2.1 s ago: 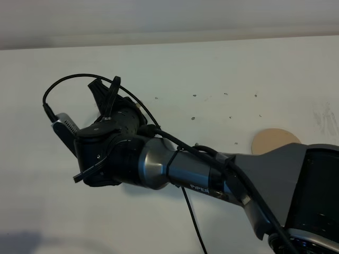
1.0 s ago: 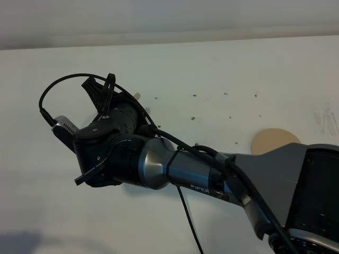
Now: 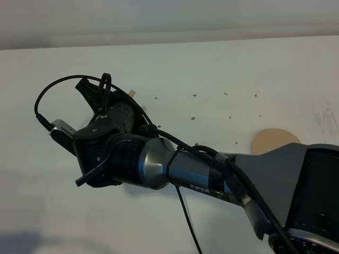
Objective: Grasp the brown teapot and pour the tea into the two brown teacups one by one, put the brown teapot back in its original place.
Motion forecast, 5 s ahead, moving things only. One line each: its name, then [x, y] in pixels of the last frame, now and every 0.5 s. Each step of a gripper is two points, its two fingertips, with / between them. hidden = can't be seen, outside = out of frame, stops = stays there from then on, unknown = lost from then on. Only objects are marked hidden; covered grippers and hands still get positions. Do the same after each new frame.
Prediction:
brown teapot: [118, 123] [120, 125] hidden hidden hidden hidden [126, 151] [157, 141] [195, 131] [242, 136] [265, 130]
black robot gripper: [131, 110]/[124, 106] [134, 113]/[128, 108] [137, 123]/[132, 117] [138, 134]/[135, 128] [140, 145]/[138, 138] [142, 153]/[142, 147] [143, 161]/[147, 155] [173, 152]/[177, 146] [210, 144]/[215, 139] [256, 154]/[262, 149] [279, 148]/[285, 144]

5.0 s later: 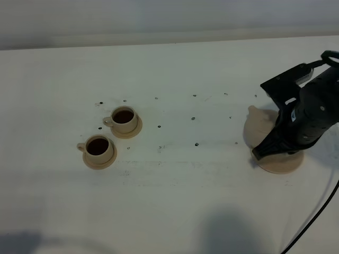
brown teapot: [265, 130] [275, 137] [277, 140] [278, 146] stops
black robot gripper: [279, 148]/[285, 144] [286, 156]/[293, 152] [288, 159]/[295, 155] [289, 165]/[295, 161] [289, 166]/[298, 161] [289, 173]/[310, 165] outside outside outside outside outside

